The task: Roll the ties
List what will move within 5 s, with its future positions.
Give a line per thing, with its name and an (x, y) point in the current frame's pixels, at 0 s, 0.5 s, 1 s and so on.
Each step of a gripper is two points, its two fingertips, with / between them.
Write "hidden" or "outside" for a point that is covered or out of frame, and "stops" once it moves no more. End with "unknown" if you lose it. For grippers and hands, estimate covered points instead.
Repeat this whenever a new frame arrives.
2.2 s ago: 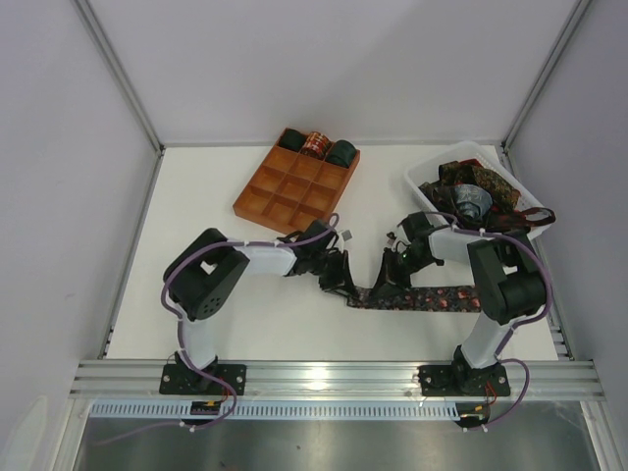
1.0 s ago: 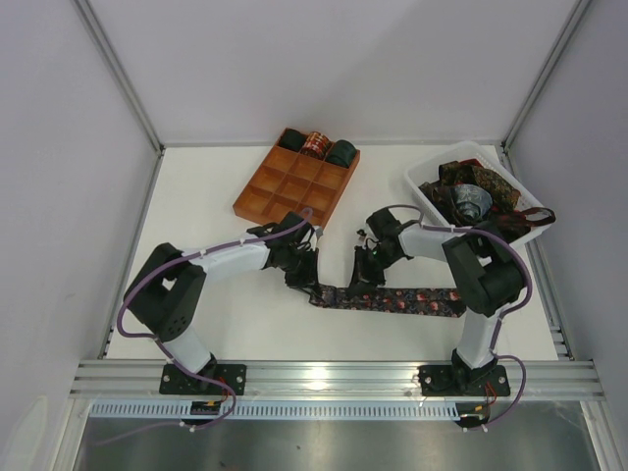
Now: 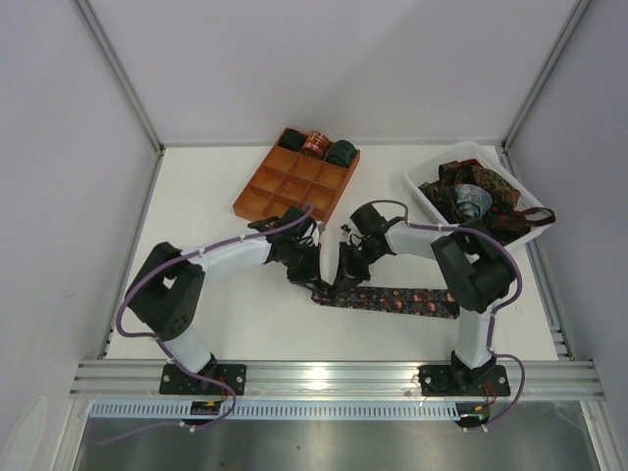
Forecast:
dark floral tie: (389, 300) (392, 300) (397, 302) (403, 303) (408, 304) (411, 306) (416, 309) (417, 310) (415, 310) (411, 311) (404, 309)
robot's left gripper: (321, 290)/(321, 290) (336, 291)/(337, 291) (342, 296)/(343, 296) (349, 299)/(350, 299) (356, 296)/(357, 296) (360, 298)/(360, 298) (364, 300)/(375, 301) (365, 304)/(379, 306) (367, 304)/(381, 306) (348, 294)/(366, 297) (337, 301)/(356, 299)
robot's right gripper: (333, 292)/(333, 292) (334, 292)/(334, 292) (338, 297)/(338, 297) (353, 292)/(353, 292) (357, 303)/(357, 303) (364, 301)/(364, 301) (377, 295)/(377, 295) (377, 288)/(377, 288) (379, 305)/(379, 305) (375, 306)/(375, 306) (366, 305)/(366, 305)

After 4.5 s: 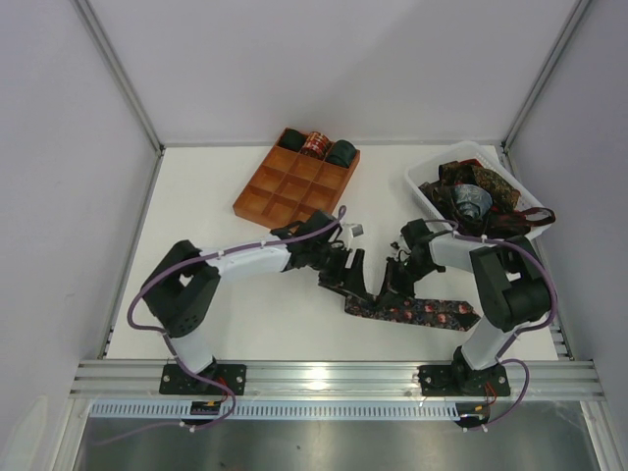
dark floral tie: (411, 311) (404, 309) (395, 306) (384, 301) (379, 300) (379, 301) stops
robot's left gripper: (348, 294)/(365, 297) (337, 301)/(356, 299) (336, 296)/(337, 296) (325, 288)/(325, 288) (330, 290)/(330, 290) (330, 293)/(331, 294) (330, 292)/(331, 292) (332, 297)/(333, 297) (337, 296)/(337, 296) stops
robot's right gripper: (375, 306)/(375, 306) (366, 305)/(366, 305) (356, 299)/(356, 299) (345, 289)/(345, 289) (338, 293)/(338, 293) (341, 295)/(341, 295) (337, 290)/(337, 290) (338, 296)/(338, 296) (347, 304)/(347, 304) (343, 303)/(343, 303) (336, 300)/(336, 300)

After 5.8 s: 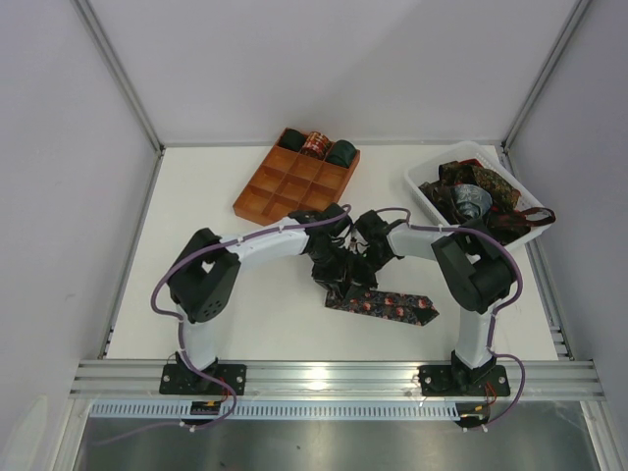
dark floral tie: (382, 305) (392, 304) (407, 311) (410, 314) (399, 319) (391, 319) (389, 313) (388, 307) (386, 302) stops
robot's left gripper: (341, 296)/(342, 296) (352, 300)/(353, 300) (368, 306)/(370, 306) (372, 307)/(373, 307) (364, 306)/(366, 306) (352, 298)/(353, 299) (350, 297)/(357, 298) (355, 293)/(363, 294) (354, 296)/(354, 296) (338, 284)/(339, 284) (339, 285)/(340, 285)
robot's right gripper: (340, 302)/(340, 302) (351, 304)/(351, 304) (375, 296)/(375, 296) (385, 306)/(385, 306) (371, 314)/(371, 314) (357, 306)/(357, 306) (358, 303)/(358, 303) (361, 299)/(361, 299) (361, 298)/(361, 298) (363, 299)/(363, 299) (360, 289)/(360, 289)

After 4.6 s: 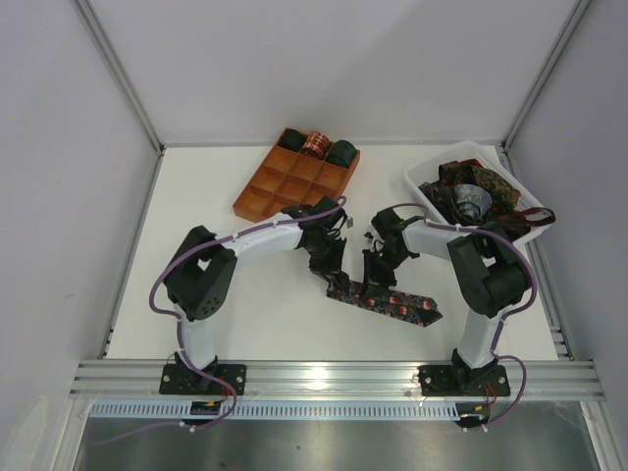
dark floral tie: (385, 301) (385, 301) (385, 303) (388, 308) (390, 311) (394, 309) (398, 309) (405, 311) stops
robot's left gripper: (338, 284)/(338, 284) (340, 285)/(340, 285) (340, 285)/(340, 285) (347, 291)/(354, 293) (346, 295)/(361, 299) (355, 292)/(372, 298) (359, 295)/(374, 300) (362, 293)/(377, 298) (369, 286)/(377, 289) (361, 291)/(375, 296) (359, 296)/(374, 302)
robot's right gripper: (363, 299)/(363, 299) (358, 285)/(358, 285) (350, 283)/(350, 283) (350, 289)/(350, 289) (357, 295)/(357, 295) (358, 293)/(358, 293) (362, 294)/(362, 294) (372, 294)/(372, 294) stops

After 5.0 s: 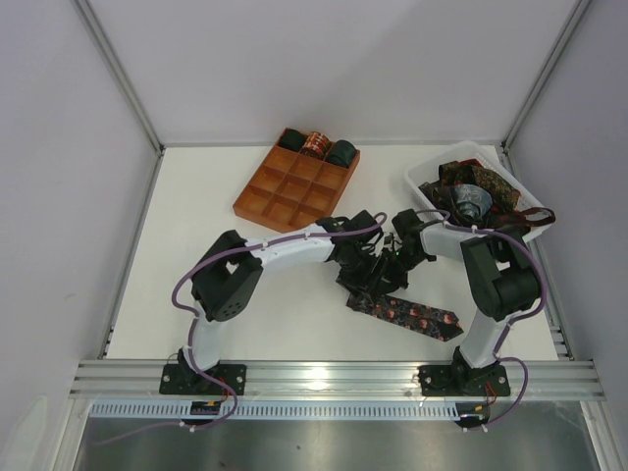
dark floral tie: (405, 314) (406, 314) (400, 313) (394, 310) stops
robot's left gripper: (358, 296)/(374, 302) (366, 300)/(366, 300) (340, 296)/(340, 296) (347, 293)/(347, 293) (336, 298)/(340, 299) (323, 296)/(336, 299) (314, 263)/(332, 280) (336, 268)/(342, 297) (345, 274)/(348, 302) (345, 280)/(347, 308) (346, 288)/(348, 317)
robot's right gripper: (370, 296)/(370, 296) (371, 296)/(371, 296) (372, 295)/(372, 295) (376, 305)/(376, 305) (381, 304)/(381, 304) (382, 303)/(382, 303) (384, 301)/(384, 301) (382, 295)/(382, 295) stops

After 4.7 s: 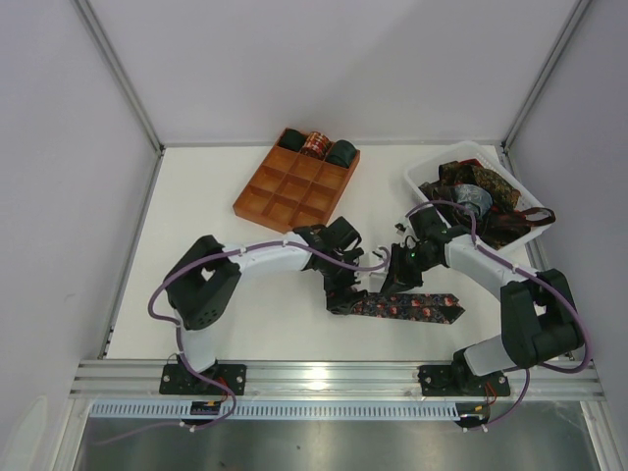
dark floral tie: (394, 306) (394, 306) (394, 306) (393, 306) (384, 308) (382, 308) (382, 308) (382, 308) (384, 309) stops
robot's left gripper: (347, 285)/(348, 313) (348, 286)/(349, 314) (350, 288)/(350, 309) (345, 282)/(347, 312) (334, 282)/(336, 312) (346, 274)/(348, 305) (311, 237)/(330, 258) (297, 277)/(317, 270) (297, 296)/(317, 283) (308, 302)/(325, 291) (323, 311)/(337, 303)
robot's right gripper: (382, 292)/(382, 292) (382, 292)/(382, 292) (381, 291)/(381, 291) (380, 291)/(380, 291) (379, 290)/(379, 290) (378, 291)/(378, 291) (355, 280)/(355, 280) (328, 291)/(328, 291) (334, 301)/(334, 301) stops

